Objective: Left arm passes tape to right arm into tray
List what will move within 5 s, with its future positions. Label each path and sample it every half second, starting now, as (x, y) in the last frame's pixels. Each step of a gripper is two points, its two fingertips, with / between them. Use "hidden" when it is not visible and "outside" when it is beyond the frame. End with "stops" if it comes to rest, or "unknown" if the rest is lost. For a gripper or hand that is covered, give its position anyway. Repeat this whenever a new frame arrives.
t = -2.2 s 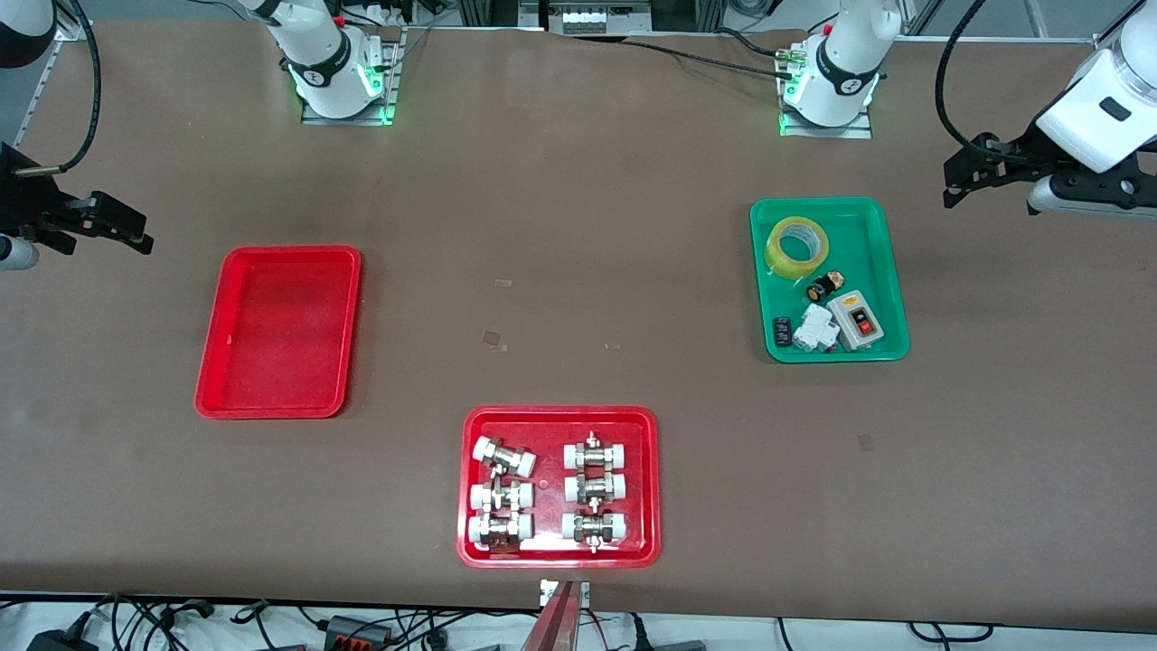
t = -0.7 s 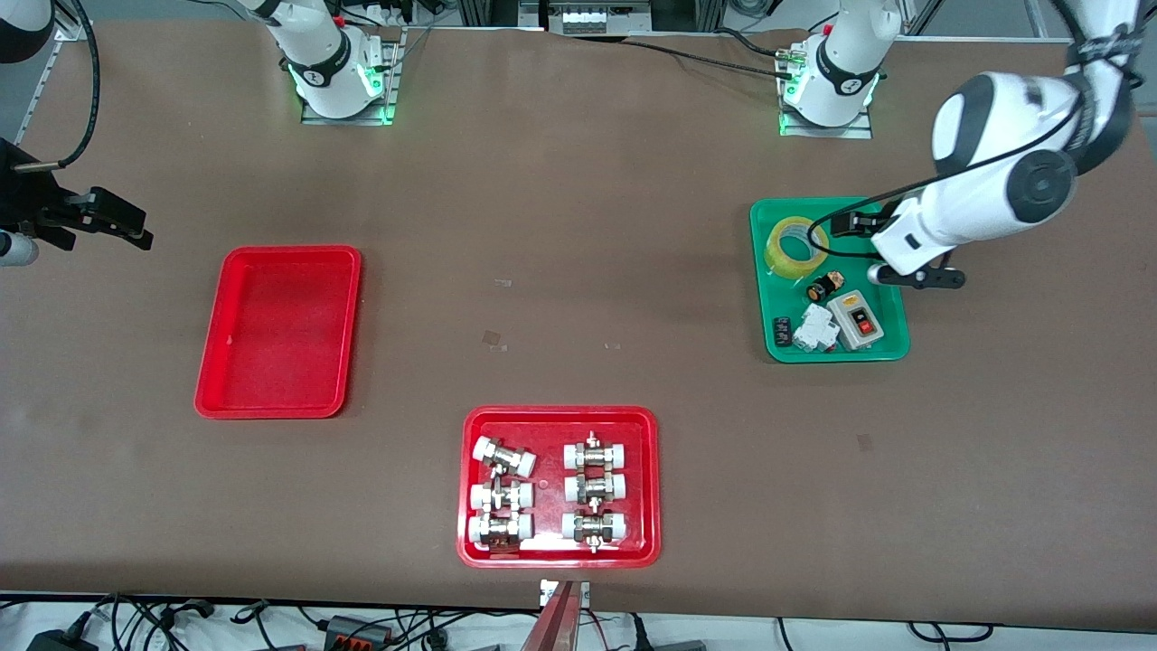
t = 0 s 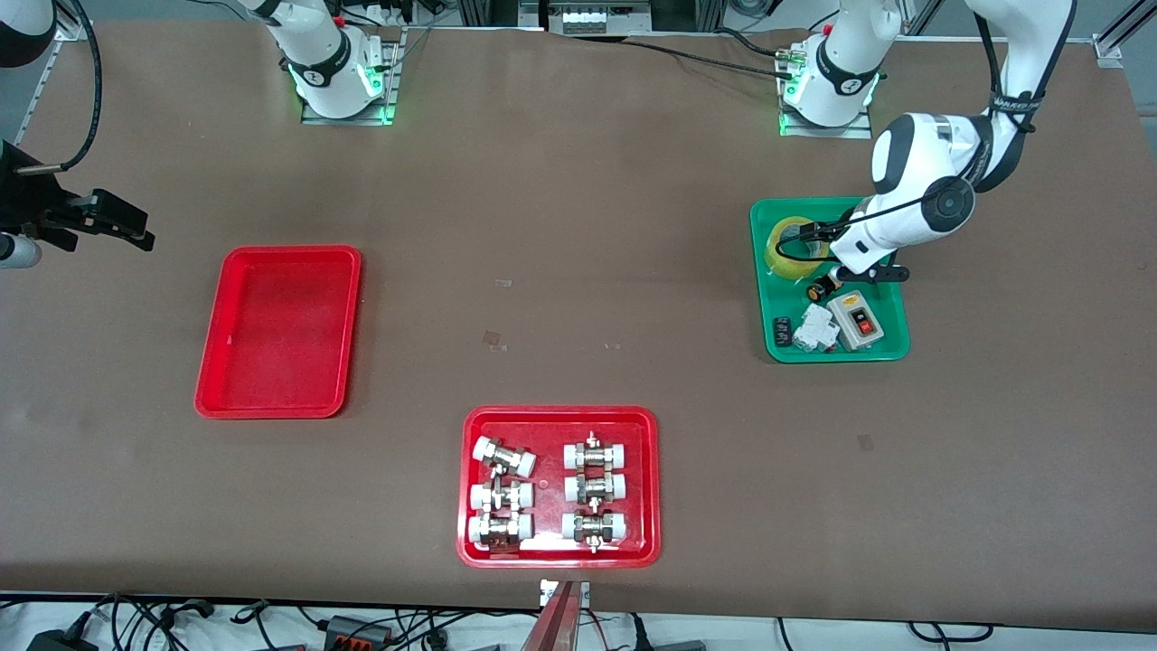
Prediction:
yellow tape roll: (797, 246) (797, 245) (796, 245) (766, 233) (675, 196) (584, 158) (556, 159) (560, 166) (570, 167) stops
robot's left gripper: (805, 238)/(849, 238) (806, 240)/(826, 239) (811, 241)/(821, 240) (824, 241)/(835, 241) (749, 208)/(761, 211) (617, 159)/(629, 163) (577, 159)/(588, 161) (584, 167)/(596, 170) (593, 167)/(604, 169) stops
robot's right gripper: (76, 245)/(147, 245) (76, 245)/(148, 245) (76, 245)/(148, 245) (77, 245)/(148, 244) (116, 242)/(179, 239) (190, 253)/(249, 245) (288, 247)/(338, 226) (401, 216)/(447, 192) (485, 189)/(535, 171) (514, 183)/(564, 165) (515, 173)/(566, 154)

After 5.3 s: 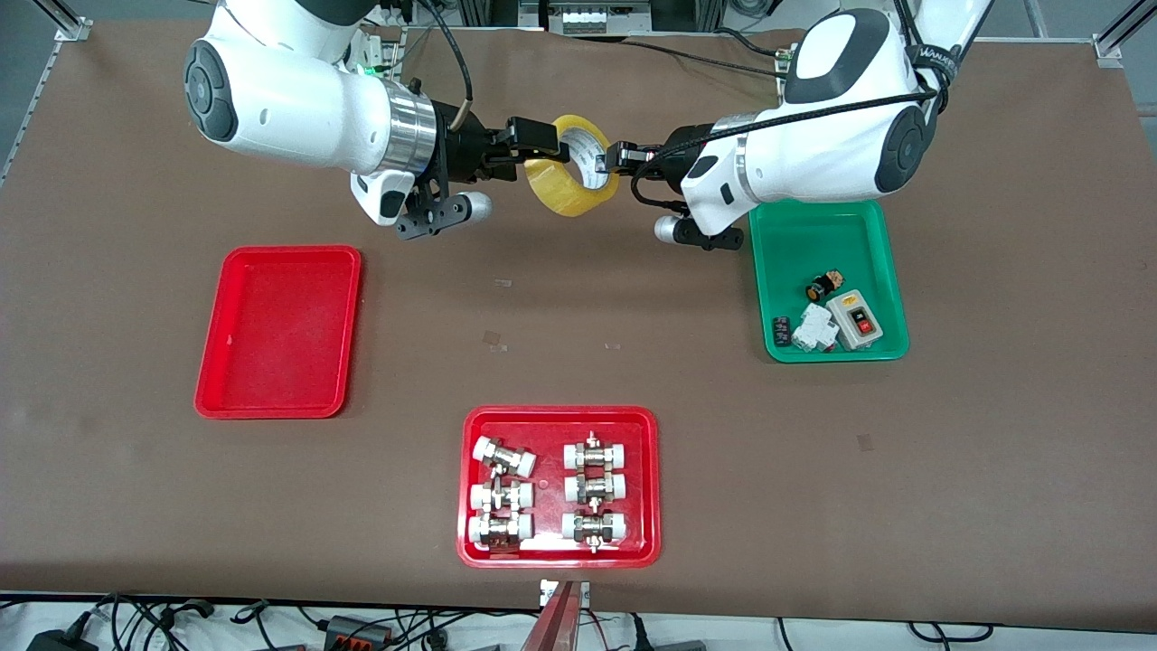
yellow tape roll: (571, 165) (572, 163) (572, 164) (550, 183) (458, 237) (366, 290) (287, 336) (282, 331) stops
robot's left gripper: (595, 165)/(606, 168) (595, 164)/(607, 167) (608, 158)/(630, 162) (738, 179)/(788, 184) (854, 207)/(912, 222) (934, 220)/(1003, 230) (971, 197)/(1046, 202) (957, 185)/(1032, 190) (961, 194)/(1035, 198) stops
robot's right gripper: (516, 172)/(566, 154) (534, 166)/(563, 155) (535, 167)/(564, 156) (523, 182)/(552, 173) (359, 318)/(376, 320) (256, 335)/(263, 336) (265, 333)/(269, 331) (257, 323)/(269, 319) (241, 321)/(264, 313) (242, 324)/(270, 317) (236, 332)/(270, 319)

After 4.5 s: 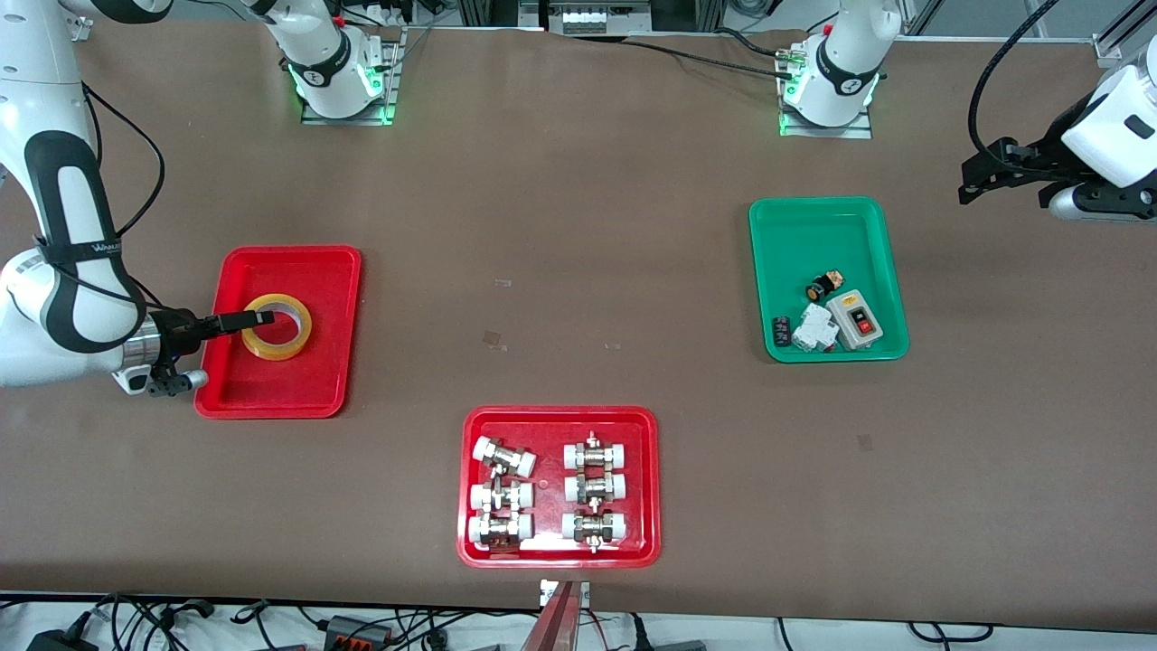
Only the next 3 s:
robot's right gripper: (242, 324)/(270, 317) (235, 333)/(270, 320) (197, 332)/(248, 327) (110, 302)/(177, 301) (70, 311)/(142, 313) (44, 303)/(118, 308) (75, 265)/(144, 269)

